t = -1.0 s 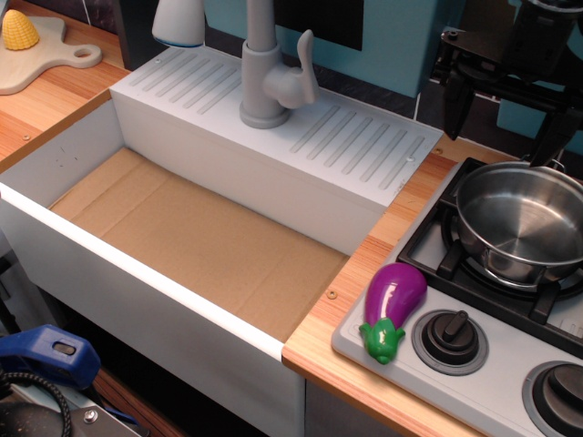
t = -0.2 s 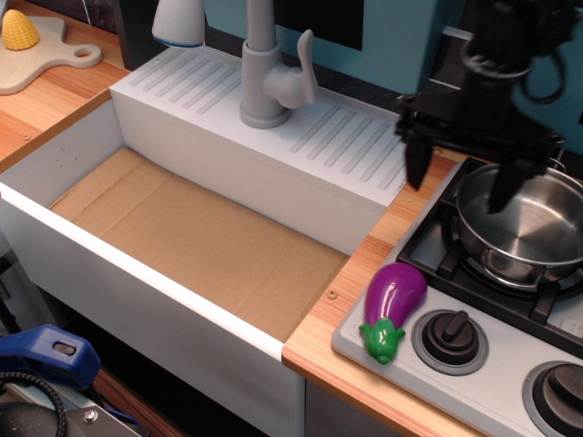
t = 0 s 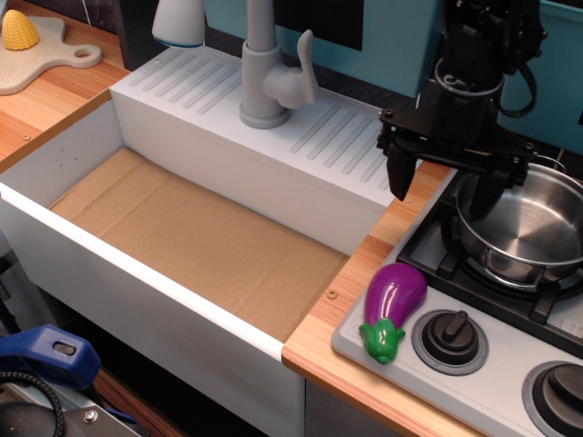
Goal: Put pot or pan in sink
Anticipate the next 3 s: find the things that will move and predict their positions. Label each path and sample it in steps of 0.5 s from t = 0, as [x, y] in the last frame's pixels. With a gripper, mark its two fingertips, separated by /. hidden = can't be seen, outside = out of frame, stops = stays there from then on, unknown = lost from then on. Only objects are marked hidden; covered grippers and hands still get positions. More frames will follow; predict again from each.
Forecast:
stainless steel pot: [524, 224] [518, 222] [501, 219] [429, 165] [323, 130] [291, 188] [281, 247]
black robot gripper: [400, 199]/[475, 219] [418, 215]/[464, 222] [424, 206]/[445, 207] [353, 147]/[375, 149] [251, 113]/[271, 116] [224, 174]/[240, 182] [220, 236]/[235, 248]

